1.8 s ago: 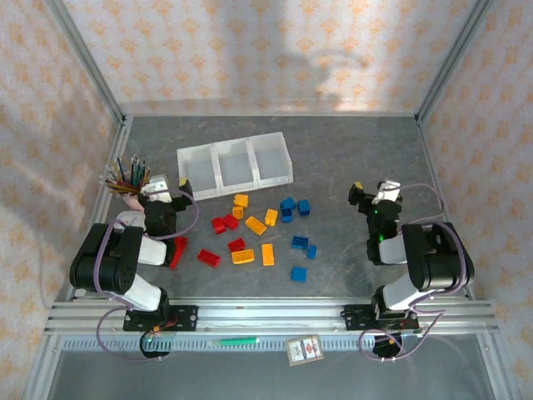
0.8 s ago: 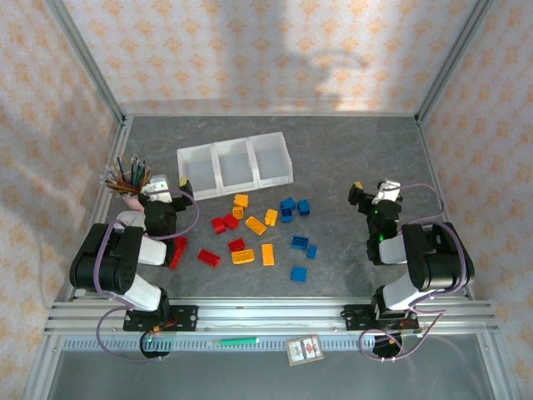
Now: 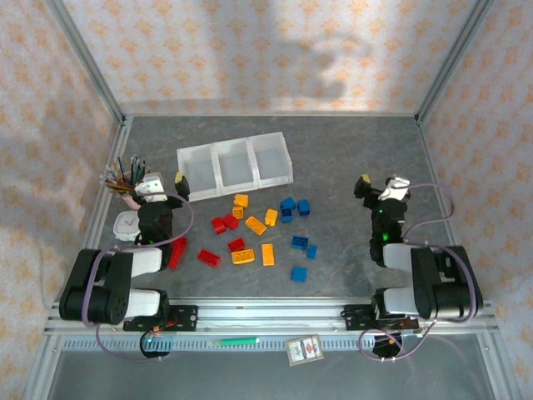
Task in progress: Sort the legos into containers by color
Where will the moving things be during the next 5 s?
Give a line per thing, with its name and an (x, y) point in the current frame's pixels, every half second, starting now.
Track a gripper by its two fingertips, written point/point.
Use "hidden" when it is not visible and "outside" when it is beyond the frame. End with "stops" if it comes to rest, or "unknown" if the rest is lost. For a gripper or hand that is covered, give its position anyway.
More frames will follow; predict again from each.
robot's left gripper: (146, 180)/(177, 174) (146, 182)/(172, 169) (175, 186)/(199, 175) (217, 195)/(243, 192) (228, 198)/(251, 198) (235, 196)/(252, 197) (239, 195)/(249, 196) (231, 182)/(242, 182) (190, 164)/(201, 160) (188, 160)/(202, 155) (188, 158)/(206, 153)
robot's right gripper: (367, 176)/(396, 185) (374, 167)/(396, 183) (348, 173)/(370, 187) (300, 195)/(325, 201) (291, 197)/(316, 202) (292, 197)/(317, 202) (292, 194)/(318, 199) (286, 190)/(312, 192) (251, 192)/(277, 189) (249, 187)/(274, 184) (250, 185)/(276, 181)

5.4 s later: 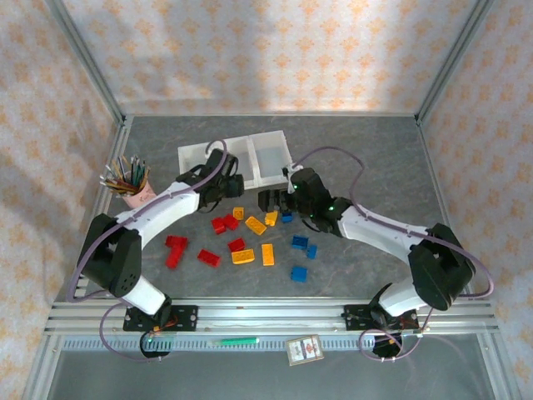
small yellow brick: (238, 212) (238, 212) (238, 214) (238, 214) (236, 205) hidden hidden hidden hidden (202, 161) (202, 161)
robot's left gripper: (216, 184)/(236, 183) (224, 205)/(242, 205) (231, 208)/(245, 209) (235, 208)/(243, 209) (223, 185)/(231, 185) (195, 155)/(203, 153) (189, 155)/(202, 151) (205, 166)/(221, 163) (238, 204)/(259, 208) (244, 209)/(269, 220) (247, 217)/(269, 229)
robot's right gripper: (262, 196)/(288, 192) (269, 209)/(294, 205) (269, 210)/(293, 206) (269, 209)/(294, 206) (258, 197)/(283, 192) (245, 186)/(270, 183) (246, 183)/(272, 180) (262, 185)/(288, 184) (279, 214)/(304, 212) (284, 219)/(308, 217) (285, 219)/(309, 217)

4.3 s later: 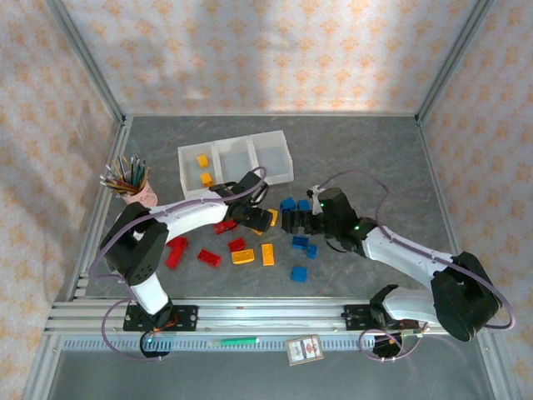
long yellow brick: (256, 225) hidden hidden hidden hidden hidden hidden (203, 172) stops
robot's left gripper: (240, 213)/(264, 221) (246, 213)/(269, 225) (248, 219)/(266, 229) (250, 213)/(266, 221) (217, 181)/(235, 181) (191, 157)/(206, 151) (185, 152)/(202, 145) (181, 149)/(202, 139) (217, 171)/(241, 168) (250, 206)/(272, 209) (259, 216)/(277, 220)
robot's right gripper: (284, 220)/(308, 218) (285, 219)/(309, 217) (285, 219)/(309, 217) (286, 216)/(310, 214) (271, 196)/(294, 194) (252, 188)/(275, 187) (252, 185)/(275, 184) (256, 182)/(279, 181) (281, 193)/(305, 195) (300, 212)/(323, 217) (299, 211)/(321, 216)

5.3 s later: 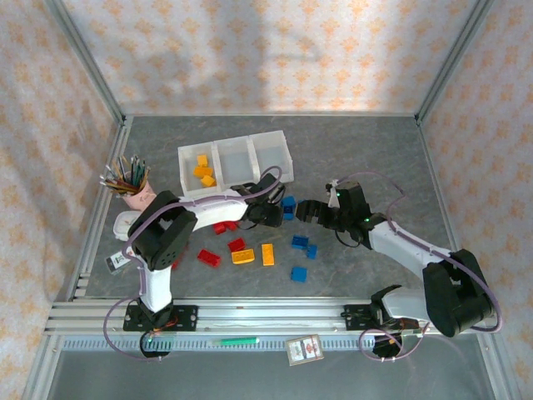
robot's left gripper: (263, 216)/(277, 218) (265, 213)/(273, 214) (231, 183)/(240, 182) (188, 164)/(196, 161) (192, 156)/(201, 152) (190, 161)/(206, 155) (229, 200)/(247, 198) (255, 239)/(274, 239) (263, 245)/(280, 245) (265, 247)/(275, 247) (269, 243)/(272, 243)
robot's right gripper: (299, 211)/(321, 216) (299, 210)/(321, 214) (279, 196)/(303, 196) (256, 190)/(280, 190) (255, 188)/(279, 188) (264, 182)/(288, 184) (286, 205)/(310, 207) (296, 228)/(320, 230) stops

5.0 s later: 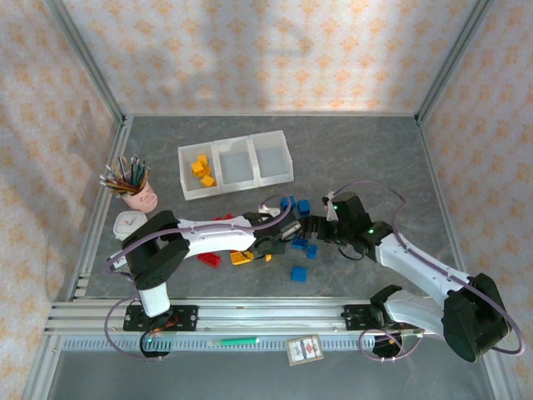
long yellow brick: (269, 251) hidden hidden hidden (208, 168) (208, 168) (208, 168) (208, 168) (208, 168) hidden hidden
curved yellow brick: (242, 257) (242, 257) (242, 257) (242, 257) (242, 257) (242, 257) (242, 257) (239, 250) (227, 215) (207, 180) (196, 164)
robot's left gripper: (269, 243)/(272, 243) (231, 183)/(234, 183) (193, 160)/(196, 159) (193, 156)/(205, 151) (189, 187)/(209, 180) (185, 206)/(211, 194) (182, 206)/(208, 193) (181, 206)/(207, 193) (175, 202)/(201, 188) (154, 184)/(179, 166) (150, 183)/(175, 164)
robot's right gripper: (297, 227)/(321, 230) (277, 210)/(300, 210) (258, 197)/(281, 196) (253, 201)/(277, 197) (239, 243)/(260, 228) (240, 263)/(256, 244) (239, 264)/(250, 247) (240, 260)/(245, 252) (233, 243)/(238, 236) (204, 187)/(211, 183) (196, 166)/(211, 159)

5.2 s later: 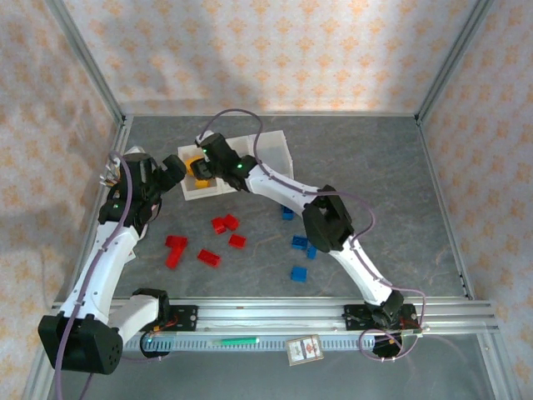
small red brick: (231, 222) (231, 222) (231, 222) hidden hidden (236, 219) hidden hidden (244, 172) stops
robot's left gripper: (150, 182)/(175, 163) (174, 185)/(200, 172) (206, 219)/(229, 211) (222, 224)/(238, 219) (229, 217)/(243, 213) (234, 215)/(242, 213) (235, 191)/(243, 190) (226, 153)/(233, 150) (225, 152)/(239, 148) (226, 185)/(245, 183) (226, 228)/(248, 229)
robot's right gripper: (196, 166)/(212, 158) (223, 181)/(246, 171) (248, 222)/(274, 213) (259, 222)/(283, 216) (265, 220)/(290, 215) (271, 217)/(295, 214) (271, 211)/(295, 208) (273, 196)/(298, 196) (273, 193)/(298, 193) (275, 207)/(299, 205) (275, 236)/(298, 232)

